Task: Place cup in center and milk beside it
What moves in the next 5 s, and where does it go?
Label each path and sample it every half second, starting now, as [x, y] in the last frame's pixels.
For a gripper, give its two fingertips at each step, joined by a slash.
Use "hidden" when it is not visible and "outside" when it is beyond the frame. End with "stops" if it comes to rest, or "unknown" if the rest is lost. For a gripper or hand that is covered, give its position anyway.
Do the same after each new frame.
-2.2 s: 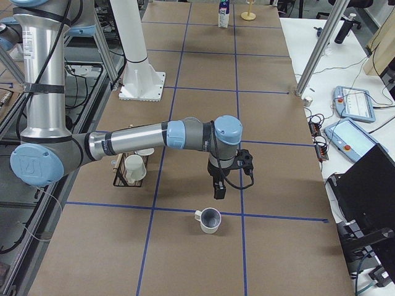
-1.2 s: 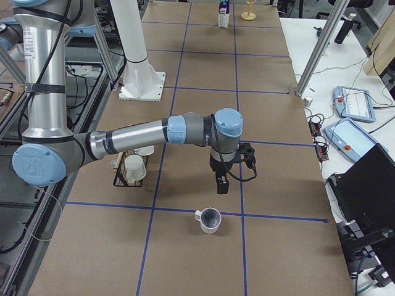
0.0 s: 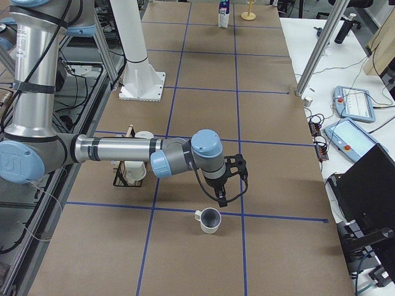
white mug with dark interior: [210, 221] [210, 221] [210, 221] [208, 223] [219, 206] [231, 177] [225, 144] [220, 110] [215, 83] [211, 80] [210, 81]
robot's right gripper: [219, 182]/[225, 203] [213, 186]/[213, 205] [208, 198]/[210, 212] [206, 210]/[207, 215] [211, 205]/[211, 206] [235, 163]/[236, 164] [239, 114]/[239, 114] [229, 87]/[230, 88] [214, 76]/[214, 76] [210, 74]/[210, 74] [210, 76]/[210, 76]

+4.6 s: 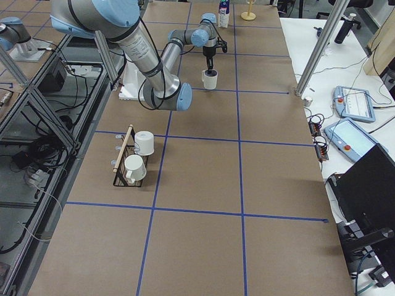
robot's left gripper: outside outside outside outside outside outside outside outside outside outside/[226, 3] [227, 3]/[225, 7]
robot's right gripper: [210, 74]/[210, 74] [210, 76]/[210, 76] [211, 72]/[213, 77] [229, 59]/[232, 68] [255, 85]/[263, 94] [259, 130]/[270, 144] [231, 182]/[236, 203] [212, 201]/[214, 224] [210, 204]/[213, 226] stops

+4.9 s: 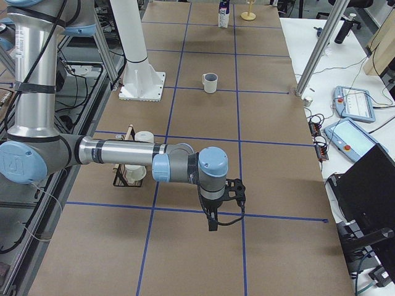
blue and white milk carton: [223, 14] [223, 14] [224, 14] [225, 14] [228, 12] [231, 9] [228, 26] [224, 44] [220, 55] [217, 60] [213, 65]
robot's left gripper: [228, 1]/[225, 6] [226, 5]/[224, 9] [225, 6]/[224, 9] [226, 6]/[225, 8] [228, 3]/[227, 6] outside/[232, 0] [237, 12]/[237, 15] [230, 32]/[230, 36] [218, 49]/[218, 53] [215, 57]/[215, 61] [215, 58]/[214, 63]

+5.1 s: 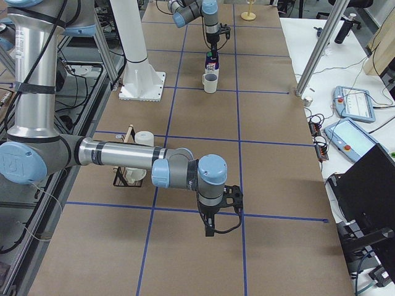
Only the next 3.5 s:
robot's left gripper: [215, 56]/[215, 63] [223, 37]/[221, 45] [236, 6]/[233, 13] outside/[229, 1] outside stops
robot's right gripper: [207, 210]/[208, 233] [207, 210]/[208, 233] [206, 211]/[208, 234] [207, 210]/[209, 233] [208, 208]/[209, 231] [206, 201]/[208, 224] [206, 205]/[208, 227] [207, 200]/[209, 223]

